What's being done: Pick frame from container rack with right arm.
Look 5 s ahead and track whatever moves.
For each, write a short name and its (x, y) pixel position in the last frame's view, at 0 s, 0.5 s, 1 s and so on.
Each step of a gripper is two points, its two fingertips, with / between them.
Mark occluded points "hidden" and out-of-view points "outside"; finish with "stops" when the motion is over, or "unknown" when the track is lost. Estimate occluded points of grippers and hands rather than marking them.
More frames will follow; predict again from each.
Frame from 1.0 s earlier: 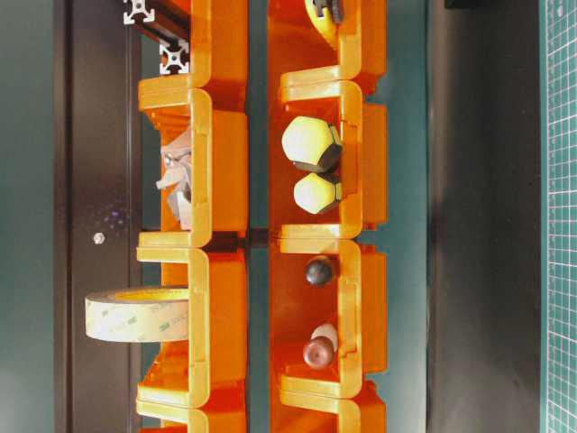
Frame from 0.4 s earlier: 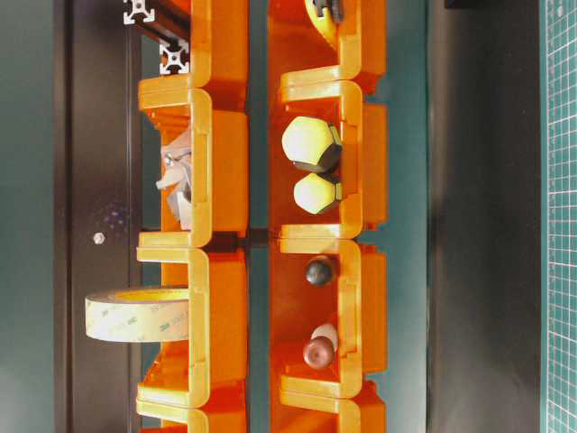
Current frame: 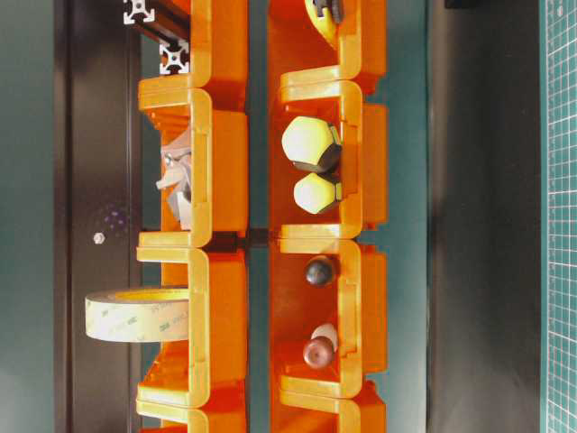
black aluminum extrusion frame: (171, 29) (171, 29) (171, 29) (171, 29) (171, 29) (171, 29) (168, 27) (153, 20) (117, 30) (52, 61) (184, 85)
black robot gripper: outside outside outside outside outside outside (204, 32)/(172, 30) (181, 23)/(156, 24) (168, 18)/(146, 20) outside outside

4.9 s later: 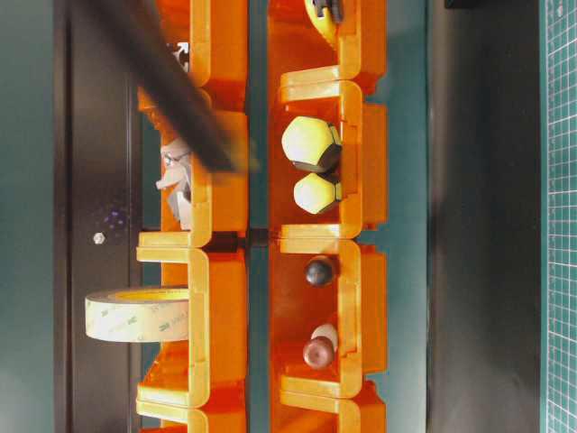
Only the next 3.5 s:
black aluminum extrusion frame: (149, 77) (303, 113) (458, 149) (552, 171) hidden hidden hidden hidden

